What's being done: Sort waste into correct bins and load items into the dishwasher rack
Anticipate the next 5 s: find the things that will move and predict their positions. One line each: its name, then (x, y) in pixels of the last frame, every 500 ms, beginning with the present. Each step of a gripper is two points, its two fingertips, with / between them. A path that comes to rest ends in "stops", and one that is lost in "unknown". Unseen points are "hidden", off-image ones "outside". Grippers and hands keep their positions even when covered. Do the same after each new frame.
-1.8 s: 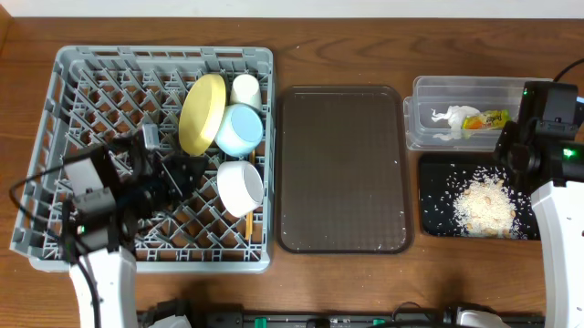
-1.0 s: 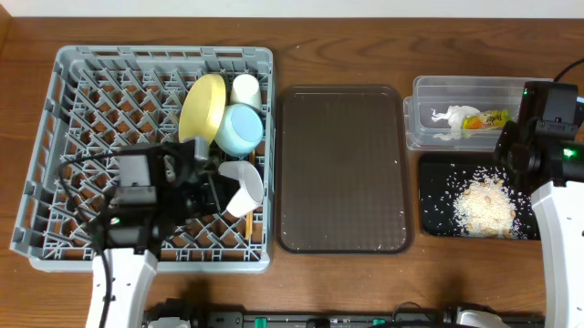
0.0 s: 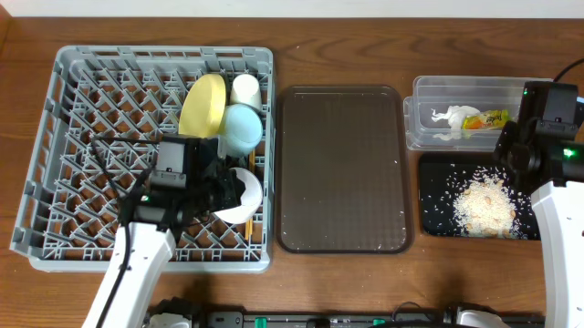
robot's left gripper: (240, 186)/(244, 185) (222, 179)/(255, 174) stops
robot's right gripper: (523, 144)/(579, 166) (523, 144)/(579, 166) (523, 144)/(579, 166) (523, 144)/(579, 166) (536, 142)/outside (582, 165)/outside outside outside (505, 176)/(566, 182) (455, 174)/(504, 177) (436, 183)/(483, 189)

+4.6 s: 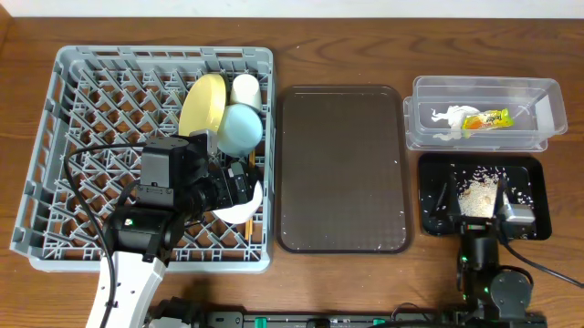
robot's left gripper: (221, 179)/(257, 173) (221, 179)/(257, 173) (221, 179)/(257, 173) (221, 179)/(257, 173) (220, 179)/(257, 173) (220, 179)/(257, 173) (212, 201)/(249, 202) (205, 188)/(243, 200) (180, 171)/(223, 181) (182, 181)/(226, 188) (173, 183)/(218, 189)
robot's right gripper: (449, 175)/(497, 179) (436, 184)/(483, 189) (441, 184)/(490, 189) stops

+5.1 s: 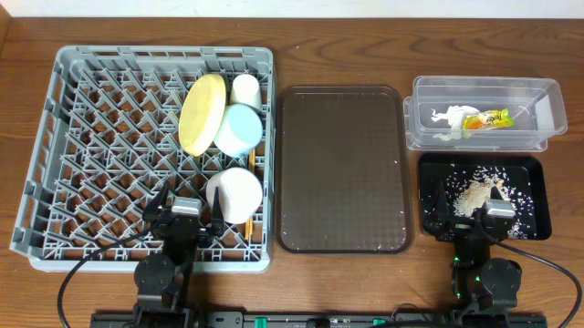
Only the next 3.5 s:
robot's left gripper: (170, 183)/(216, 189) (155, 177)/(201, 176) (166, 187)/(208, 184) stops

